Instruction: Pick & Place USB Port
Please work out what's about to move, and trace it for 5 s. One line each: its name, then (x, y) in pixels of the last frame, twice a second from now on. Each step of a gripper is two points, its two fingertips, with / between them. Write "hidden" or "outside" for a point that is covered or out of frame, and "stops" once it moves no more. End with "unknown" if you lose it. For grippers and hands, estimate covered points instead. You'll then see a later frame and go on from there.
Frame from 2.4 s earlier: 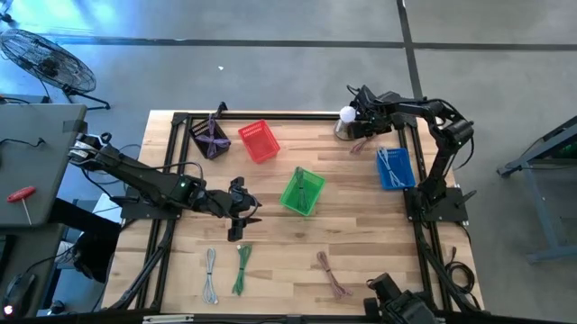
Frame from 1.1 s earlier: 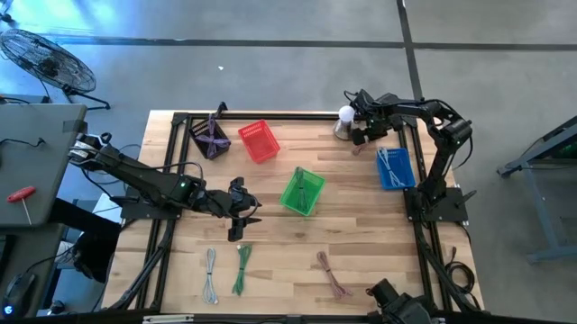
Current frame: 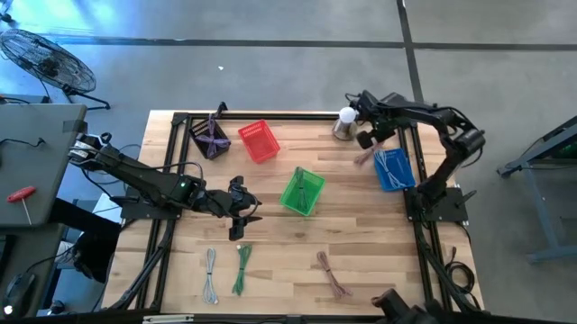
pink coiled USB cable: (371, 151) (371, 151) (368, 153) (367, 153) (367, 155) (366, 157) (361, 159) (356, 160) (346, 161) (329, 164) (318, 175)
robot's left gripper: (262, 204)/(262, 218) (262, 204)/(262, 218) (262, 204)/(262, 218) (262, 204)/(262, 217) (262, 202)/(262, 216) (264, 196)/(265, 209) (264, 197)/(265, 211) (264, 197)/(265, 211) (263, 196)/(265, 210) (262, 191)/(265, 205) (271, 182)/(274, 196)
robot's right gripper: (385, 140)/(385, 140) (380, 133)/(380, 133) (362, 146)/(365, 141) (361, 149)/(361, 139) (366, 159)/(365, 150) (363, 163)/(362, 155) (363, 168)/(362, 161) (351, 162)/(351, 161) (346, 161)/(346, 161) (317, 162)/(317, 162) (314, 179)/(314, 179)

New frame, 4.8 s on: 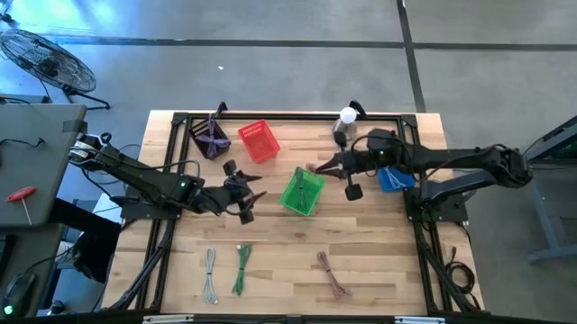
pink coiled USB cable: (319, 170) (316, 181) (312, 192) (310, 191) (305, 182) (274, 148) (260, 130) (260, 135) stops
robot's left gripper: (261, 178)/(266, 191) (282, 180)/(283, 195) (304, 186)/(302, 200) (312, 189)/(311, 198) (308, 184)/(308, 185) (272, 145)/(273, 146) (257, 131)/(258, 132) (264, 139)/(264, 139) (261, 139)/(266, 141) (263, 136)/(271, 141) (280, 170)/(280, 184)
robot's right gripper: (314, 172)/(314, 172) (315, 191)/(315, 191) (315, 196)/(315, 196) (313, 198)/(313, 198) (312, 188)/(310, 180) (326, 170)/(328, 155) (325, 179)/(326, 164) (327, 183)/(327, 168) (328, 186)/(327, 172) (329, 187)/(328, 173) (333, 201)/(329, 187)

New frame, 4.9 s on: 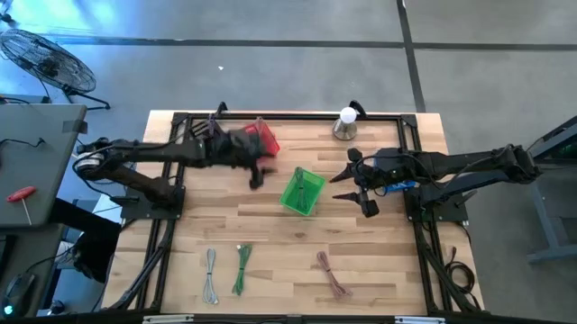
pink coiled USB cable: (333, 276) (333, 276) (333, 276) (333, 276) (333, 276) (333, 276) (333, 276) (332, 274) hidden (308, 258) (302, 262)
robot's left gripper: (274, 155)/(276, 168) (297, 214)/(291, 228) (283, 188)/(282, 202) (272, 183)/(273, 198) (245, 178)/(249, 192) (250, 181)/(253, 195) (251, 182)/(255, 195) (252, 183)/(256, 197) (252, 196)/(255, 209) (276, 226)/(277, 241) (286, 258)/(282, 275)
robot's right gripper: (332, 197)/(329, 183) (340, 221)/(333, 207) (332, 244)/(332, 231) (334, 266)/(335, 254) (330, 275)/(332, 263) (329, 277)/(333, 265) (329, 275)/(334, 265) (330, 263)/(332, 260) (327, 255)/(327, 255) (312, 253)/(312, 253) (302, 264)/(302, 264)

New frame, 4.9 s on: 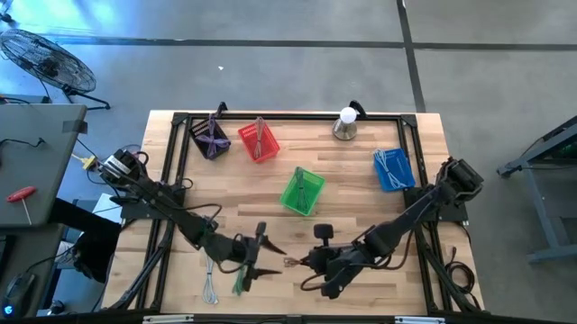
pink coiled USB cable: (259, 137) (259, 137) (259, 137) (259, 137) (259, 137) (258, 137) (256, 136) (248, 133) stops
pink coiled USB cable: (303, 263) (298, 261) (294, 257) (276, 208) (263, 171) (257, 152) (252, 137) stops
red plastic basket: (259, 141) (259, 141) (259, 141) (259, 141) (258, 141) (258, 140) (255, 139) (245, 135) stops
robot's left gripper: (286, 253)/(283, 270) (286, 258)/(282, 275) (290, 254)/(290, 257) (285, 220)/(286, 222) (268, 168)/(269, 169) (256, 139)/(257, 141) (251, 136)/(252, 139) (246, 136)/(252, 147) (248, 175)/(253, 189) (232, 231)/(240, 242) (234, 254)/(244, 263)
robot's right gripper: (302, 263)/(302, 263) (297, 261)/(297, 261) (295, 260)/(295, 259) (297, 258)/(298, 246) (299, 235)/(300, 224) (303, 219)/(305, 208) (300, 212)/(303, 201) (301, 217)/(303, 206) (304, 220)/(306, 209) (306, 230)/(307, 218) (306, 235)/(307, 224)

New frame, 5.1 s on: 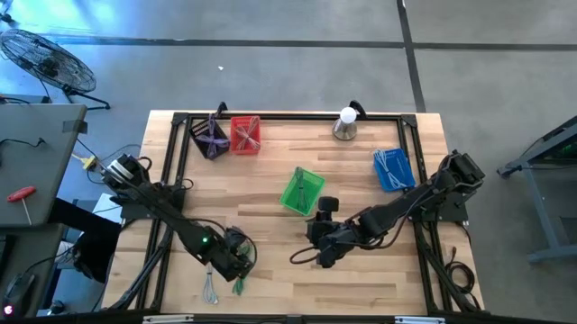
green coiled USB cable: (242, 269) (243, 265) (251, 253) (267, 264) (280, 266) (288, 253) (298, 218) (307, 196) (305, 191) (304, 185) (304, 183)
robot's left gripper: (235, 254)/(245, 263) (240, 253)/(248, 260) (257, 240)/(257, 241) (267, 264)/(267, 264) (284, 265)/(284, 265) (286, 265)/(287, 272) (268, 257)/(268, 267) (261, 252)/(262, 261) stops
robot's right gripper: (306, 234)/(307, 222) (306, 232)/(306, 221) (293, 251)/(292, 239) (288, 259)/(288, 246) (288, 279)/(284, 265) (287, 268)/(287, 266) (300, 211)/(301, 211) (302, 188)/(302, 187) (301, 200)/(301, 200) (306, 187)/(309, 178) (305, 177)/(311, 163)

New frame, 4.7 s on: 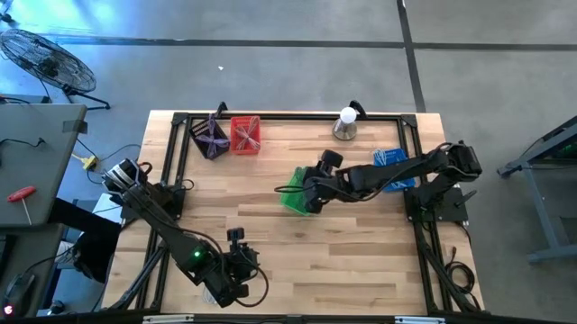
light blue coiled USB cable: (210, 276) (210, 276) (210, 276) (210, 276) (213, 275) (223, 268) (252, 254) (258, 267) (269, 274) (276, 273) (282, 262)
robot's left gripper: (259, 254)/(260, 263) (248, 252)/(249, 261) (210, 271)/(216, 276) (202, 273)/(209, 276) (205, 275)/(212, 279) (213, 267)/(214, 268) (248, 256)/(248, 256) (254, 264)/(254, 264) (267, 273)/(267, 273) (274, 270)/(274, 270) (273, 276)/(275, 282)
robot's right gripper: (305, 181)/(310, 170) (308, 184)/(313, 171) (309, 189)/(314, 176) (301, 195)/(305, 181) (298, 208)/(301, 194) (290, 227)/(290, 213) (285, 277)/(280, 263) (288, 284)/(283, 269) (286, 287)/(279, 272) (287, 287)/(282, 277) (283, 273)/(283, 273)

